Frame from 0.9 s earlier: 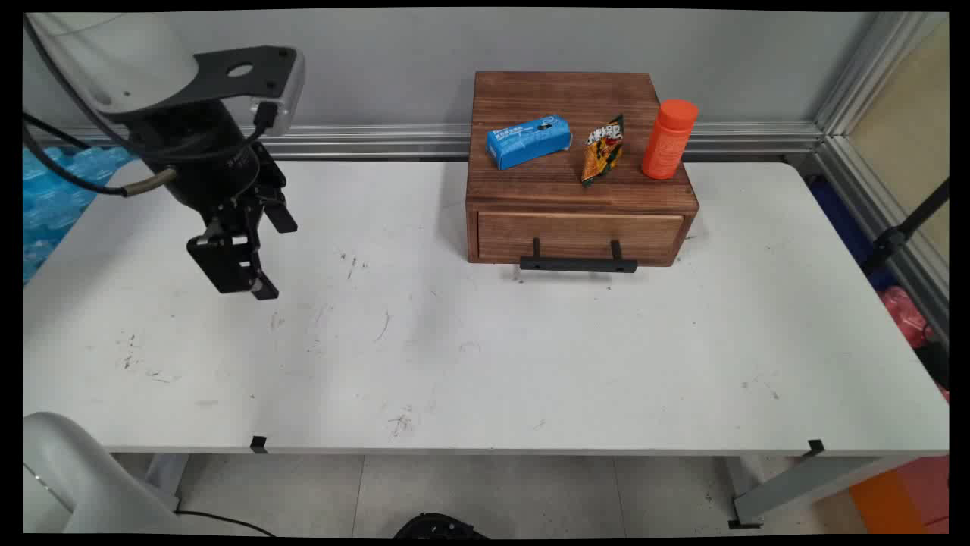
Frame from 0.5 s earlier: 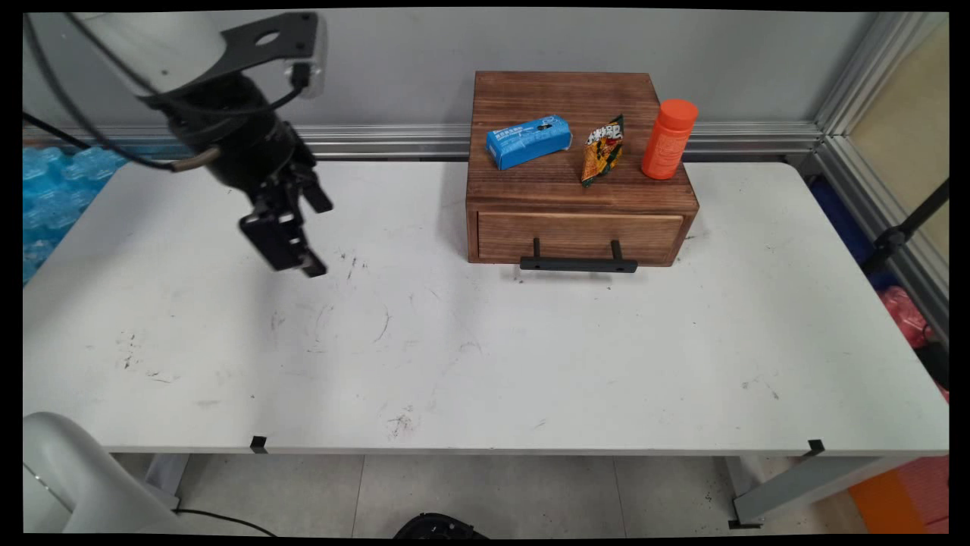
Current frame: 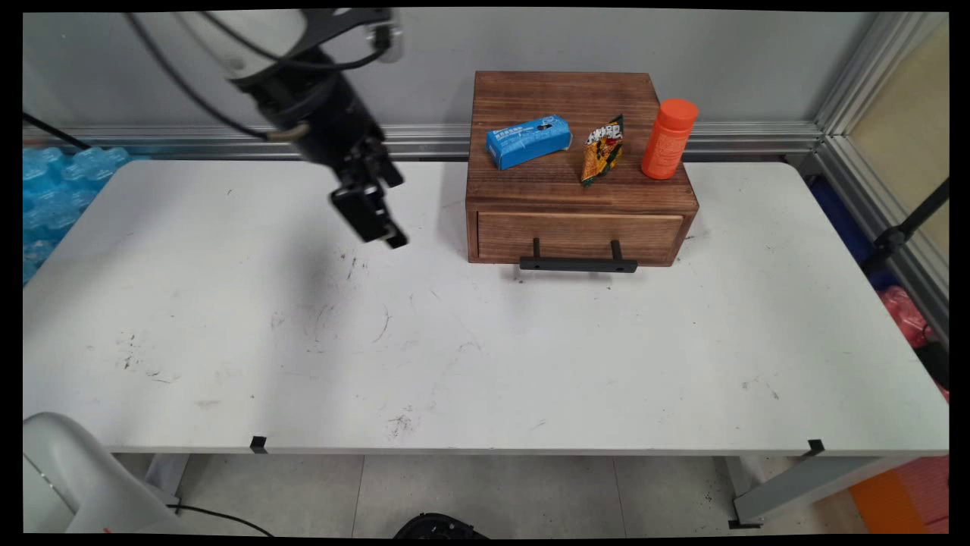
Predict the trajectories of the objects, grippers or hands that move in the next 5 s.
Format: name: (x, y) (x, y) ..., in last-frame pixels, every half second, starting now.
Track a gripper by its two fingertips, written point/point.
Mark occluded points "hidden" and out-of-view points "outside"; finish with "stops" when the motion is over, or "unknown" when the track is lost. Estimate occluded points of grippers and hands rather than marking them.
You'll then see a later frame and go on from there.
wooden drawer with black handle: (571, 181) (571, 181) (571, 181) (571, 181) (571, 181) (571, 181) (571, 182) (571, 184) (573, 191) (575, 203) (576, 217)
robot gripper: (399, 243)/(396, 182) (463, 230)/(452, 171) (508, 244)/(496, 187) (550, 261)/(536, 206) (566, 280)/(553, 229) (581, 299)/(569, 251) (585, 308)/(573, 256) (589, 318)/(577, 262) (593, 329)/(580, 271) (590, 352)/(579, 289) (591, 375)/(580, 308)

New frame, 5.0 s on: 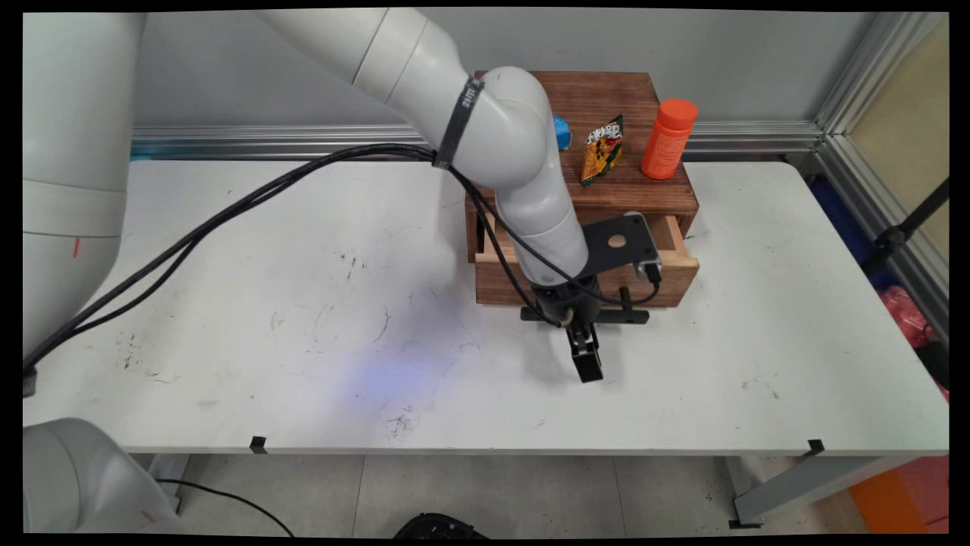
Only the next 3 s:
wooden drawer with black handle: (576, 217) (578, 231) (580, 246) (581, 262) (583, 279) (585, 295) (587, 306)
robot gripper: (591, 375)/(580, 308) (592, 397)/(580, 327) (593, 423)/(581, 348) (594, 452)/(582, 372) (595, 481)/(583, 397) (596, 509)/(584, 420) (596, 529)/(584, 437)

